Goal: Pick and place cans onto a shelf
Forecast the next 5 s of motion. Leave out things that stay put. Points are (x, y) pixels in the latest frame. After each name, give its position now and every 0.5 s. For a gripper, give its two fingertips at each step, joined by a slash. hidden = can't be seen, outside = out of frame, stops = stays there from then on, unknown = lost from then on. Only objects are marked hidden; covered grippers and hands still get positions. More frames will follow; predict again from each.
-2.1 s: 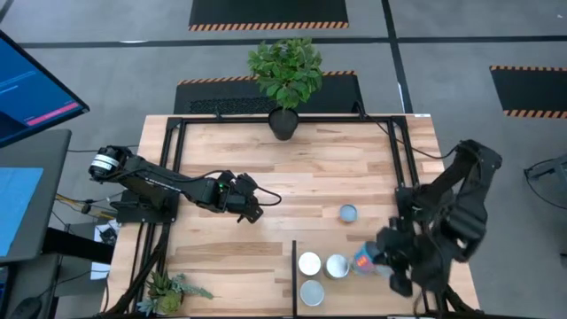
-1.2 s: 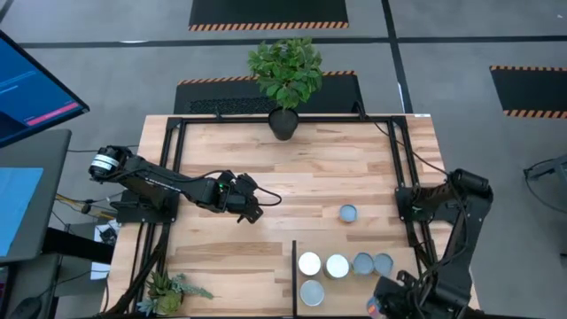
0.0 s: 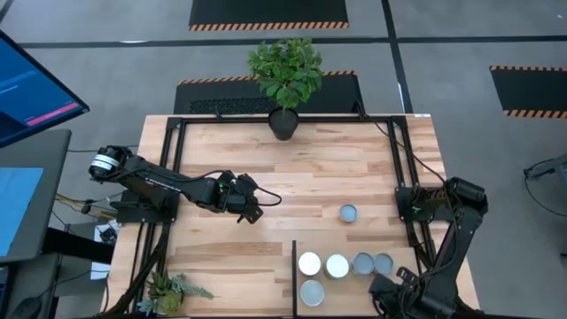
robot's right gripper: (382, 303)/(383, 301) (383, 300)/(384, 298) (381, 297)/(382, 295) (378, 302)/(380, 298) (378, 306)/(382, 298) (366, 295)/(369, 288) (367, 304)/(367, 298) (369, 305)/(370, 299) (372, 303)/(373, 298) (367, 303)/(368, 298) (358, 273)/(358, 268)

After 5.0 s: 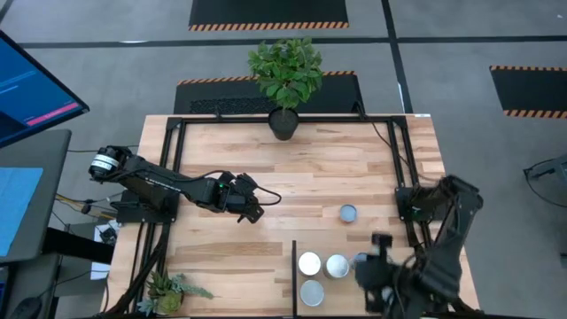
robot's right gripper: (356, 268)/(356, 262) (358, 197)/(359, 195) (347, 199)/(348, 197) (343, 200)/(350, 191) (349, 212)/(355, 202) (350, 211)/(350, 210) (388, 213)/(388, 213) (413, 232)/(413, 232) (409, 249)/(409, 249) (406, 257)/(406, 256) (406, 258)/(406, 255)

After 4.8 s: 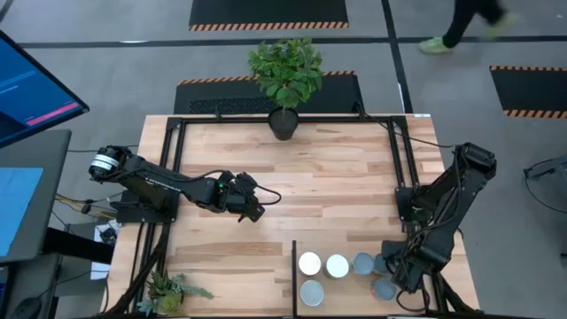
robot's right gripper: (406, 257)/(406, 255) (406, 257)/(406, 254) (407, 255)/(409, 248) (399, 244)/(402, 237) (382, 214)/(388, 210) (365, 191)/(371, 188) (349, 173)/(355, 170) (347, 163)/(353, 160) (341, 190)/(344, 185) (353, 236)/(354, 229) (374, 254)/(375, 247)

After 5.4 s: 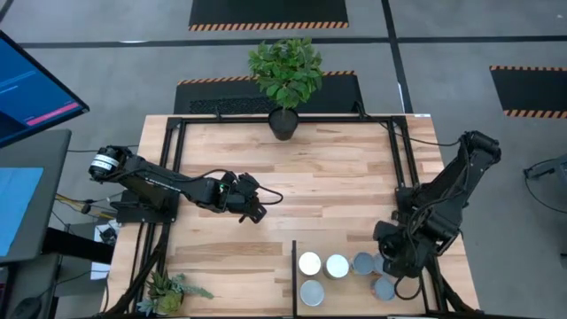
robot's right gripper: (380, 251)/(381, 247) (376, 262)/(377, 258) (374, 267)/(374, 263) (378, 260)/(379, 256) (396, 243)/(398, 240) (406, 257)/(408, 253) (403, 253)/(403, 252) (401, 261)/(401, 261) (403, 264)/(403, 263) (406, 266)/(406, 265) (410, 265)/(410, 265)

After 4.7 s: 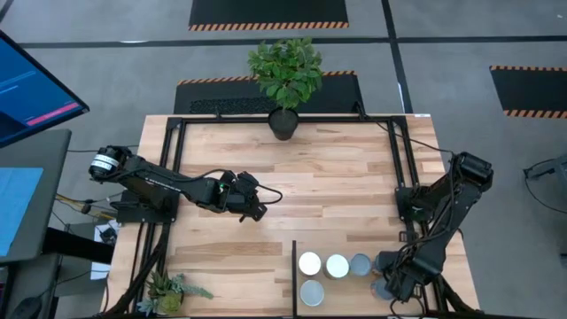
robot's left gripper: (257, 191)/(257, 191) (257, 191)/(257, 191) (257, 191)/(257, 191) (257, 192)/(257, 192) (257, 199)/(257, 199) (262, 202)/(262, 202) (269, 191)/(269, 191) (264, 175)/(264, 175) (250, 184)/(250, 184) (242, 189)/(242, 189) (245, 193)/(245, 193)
robot's right gripper: (408, 266)/(408, 265) (412, 266)/(412, 265) (412, 265)/(412, 264) (410, 260)/(410, 259) (416, 265)/(416, 264) (400, 175)/(400, 174) (396, 180)/(396, 179) (387, 196)/(387, 195) (383, 200)/(383, 199) (382, 219)/(382, 218) (375, 217)/(375, 216)

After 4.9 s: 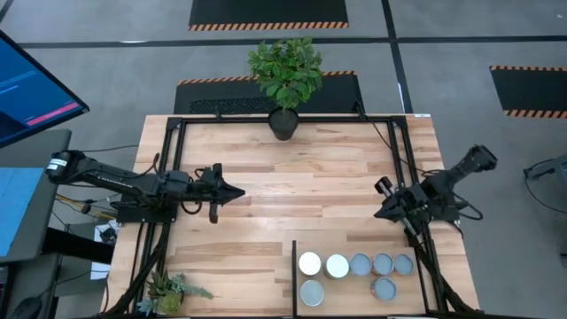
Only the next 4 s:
robot's left gripper: (245, 192)/(245, 192) (234, 191)/(234, 191) (227, 189)/(227, 189) (222, 191)/(222, 191) stops
robot's right gripper: (377, 216)/(377, 216) (366, 214)/(366, 214) (358, 210)/(358, 209) stops

